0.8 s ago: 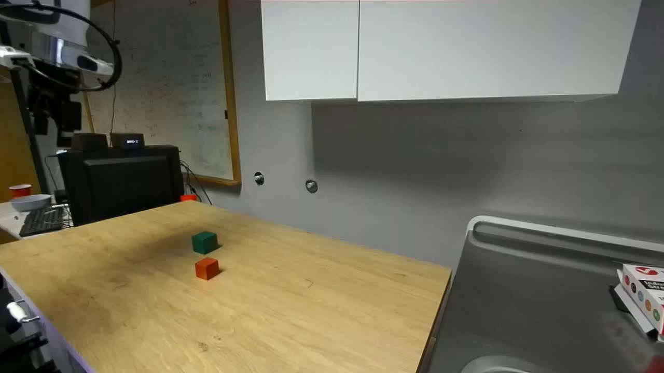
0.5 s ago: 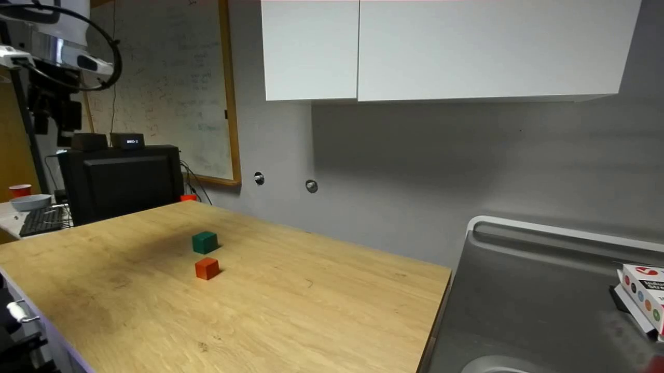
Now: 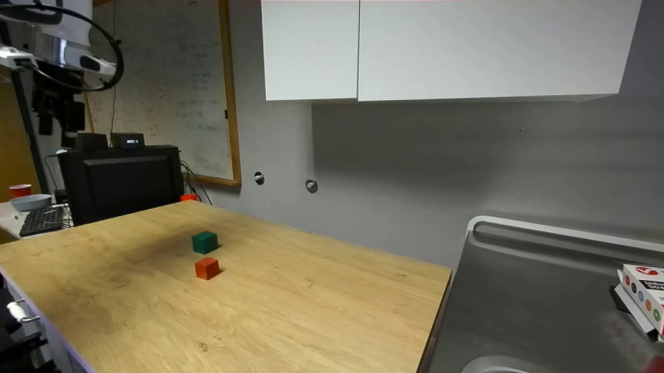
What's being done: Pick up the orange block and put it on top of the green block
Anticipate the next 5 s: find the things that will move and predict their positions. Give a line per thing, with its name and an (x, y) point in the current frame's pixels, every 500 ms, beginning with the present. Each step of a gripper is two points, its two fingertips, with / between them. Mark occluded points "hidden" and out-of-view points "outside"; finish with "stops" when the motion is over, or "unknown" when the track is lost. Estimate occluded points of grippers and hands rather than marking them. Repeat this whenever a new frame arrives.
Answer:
orange block: (206, 268) (206, 268) (206, 268) (206, 268) (206, 268) (206, 268) (207, 269) (209, 269) (218, 247) (216, 237) (210, 234)
gripper: (67, 146)/(46, 134) (120, 161)/(108, 148) (168, 197)/(164, 181) (185, 233)/(186, 215) (190, 252)/(195, 232) (201, 261)/(208, 243) (199, 274)/(208, 257) (199, 279)/(205, 270) (212, 258)/(215, 251) (212, 233)/(214, 228) (199, 235)/(200, 231)

